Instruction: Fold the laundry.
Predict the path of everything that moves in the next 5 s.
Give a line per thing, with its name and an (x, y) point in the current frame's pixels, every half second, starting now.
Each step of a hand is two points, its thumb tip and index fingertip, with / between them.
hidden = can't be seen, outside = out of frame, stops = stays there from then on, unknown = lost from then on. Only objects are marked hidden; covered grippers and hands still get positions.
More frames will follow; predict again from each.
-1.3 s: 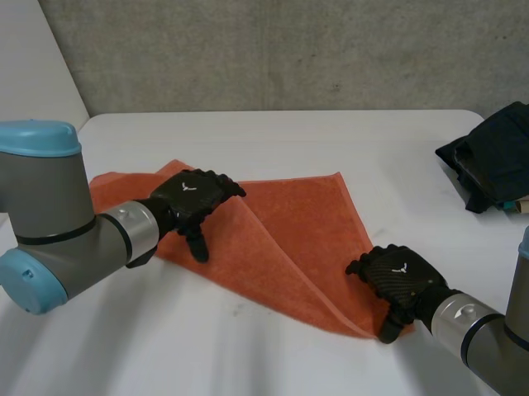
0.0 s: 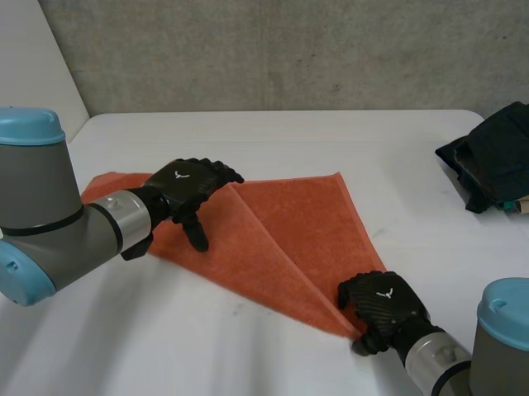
orange towel: (259, 235) (227, 219) (253, 167) (251, 140) (237, 169) (248, 200) (249, 196) (246, 172) (231, 110) (220, 95) (160, 119)
left robot hand: (203, 248)/(241, 181) (201, 208)/(236, 143) (179, 99)/(197, 68) (159, 79)/(167, 67) (151, 162)/(167, 132) (163, 192)/(191, 149) (176, 176)/(202, 147) (124, 115)/(135, 99) (8, 46)/(3, 33) outside (66, 54)/(51, 33)
right robot hand: (357, 349)/(342, 305) (355, 256)/(347, 238) (385, 143)/(379, 124) (387, 103)/(381, 83) (368, 180)/(360, 160) (370, 233)/(362, 215) (374, 233)/(365, 215) (403, 188)/(393, 170) (474, 70)/(463, 54) outside (351, 199)/(339, 128)

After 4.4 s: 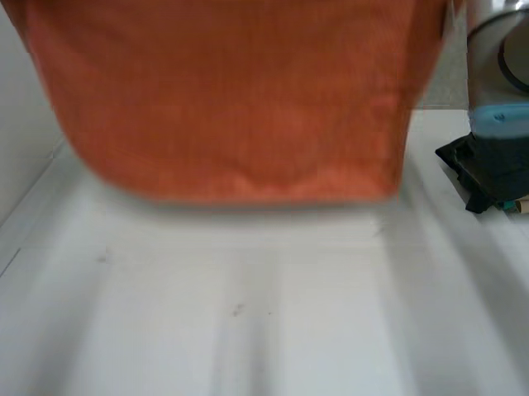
orange towel: (231, 91) (172, 114) (141, 136) (145, 149) (135, 160) (168, 153) (235, 132) (225, 105) (246, 201) (254, 236) (256, 244)
left robot hand: outside outside (66, 54)/(51, 33) outside outside outside (51, 45)/(35, 35) (64, 51)/(48, 41) (58, 233)/(59, 210) (68, 254)/(70, 229) (84, 229)/(85, 201)
right robot hand: outside outside (314, 217)/(310, 148) (281, 265)/(276, 195) (277, 251)/(277, 211) (326, 166)/(329, 148) (415, 62)/(412, 44) (416, 66)/(413, 46) (446, 228)/(432, 210) (434, 238)/(422, 221) (415, 209)/(405, 185)

